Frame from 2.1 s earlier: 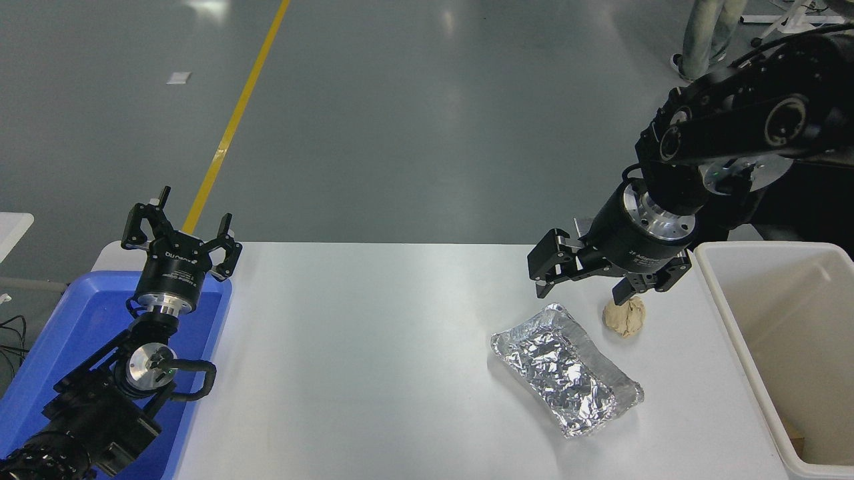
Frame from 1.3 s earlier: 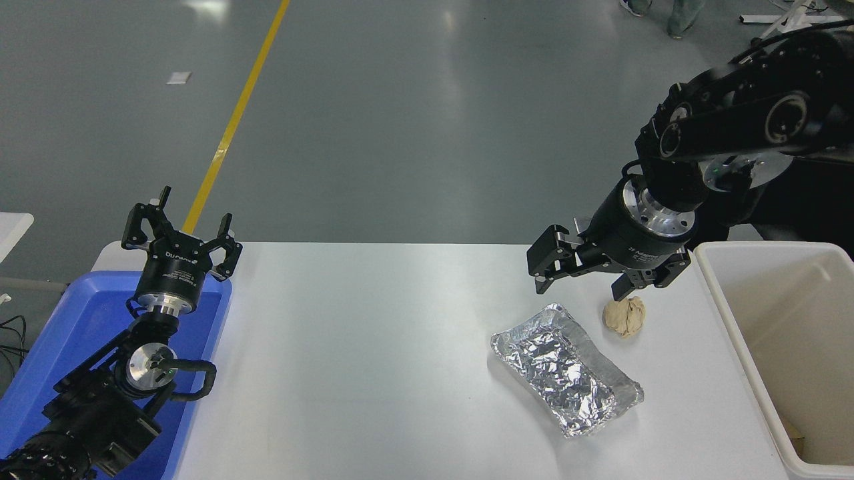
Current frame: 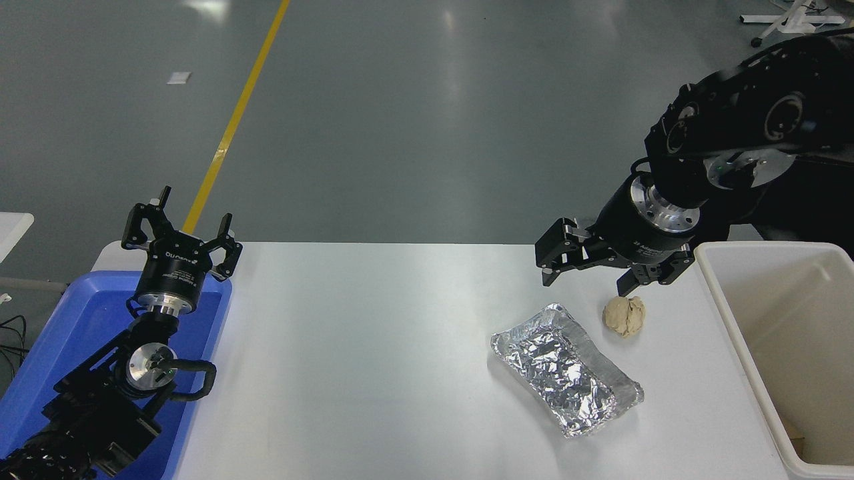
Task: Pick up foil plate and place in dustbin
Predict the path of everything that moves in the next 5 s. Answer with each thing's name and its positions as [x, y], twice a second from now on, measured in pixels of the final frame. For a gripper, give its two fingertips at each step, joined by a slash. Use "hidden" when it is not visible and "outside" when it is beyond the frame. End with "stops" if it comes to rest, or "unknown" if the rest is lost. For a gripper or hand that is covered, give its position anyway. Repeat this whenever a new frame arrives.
crinkled foil plate: [566, 369] [566, 369] [566, 369] [566, 369] [566, 369] [565, 369] [559, 379] [552, 379] [559, 318] [578, 234] [605, 171]
robot's right gripper: [551, 277]/[620, 287] [555, 288]/[623, 301] [591, 311]/[657, 332] [636, 366]/[696, 402] [613, 397]/[664, 439] [604, 404]/[648, 444] [610, 425]/[616, 431] [603, 427]/[603, 427] [617, 351]/[617, 351] [643, 258]/[643, 258] [670, 204]/[670, 204]

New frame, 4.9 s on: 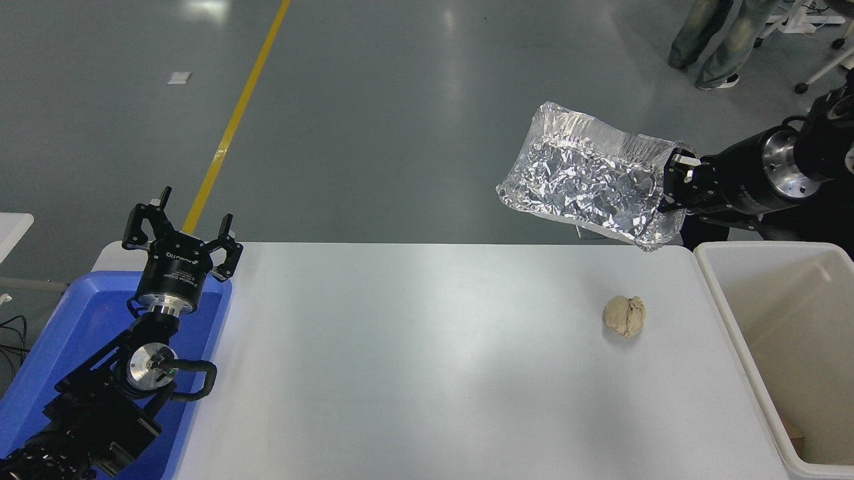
crinkled foil plate: [592, 175] [656, 158] [761, 187] [808, 241] [814, 288] [798, 317] [795, 337] hidden hidden hidden hidden
robot's right gripper: [666, 207]/[666, 207] [721, 190]/[721, 190] [847, 221]/[847, 221] outside outside outside outside [825, 267]/outside [671, 158]/[715, 187] [565, 185]/[616, 203] [557, 245]/[618, 256]

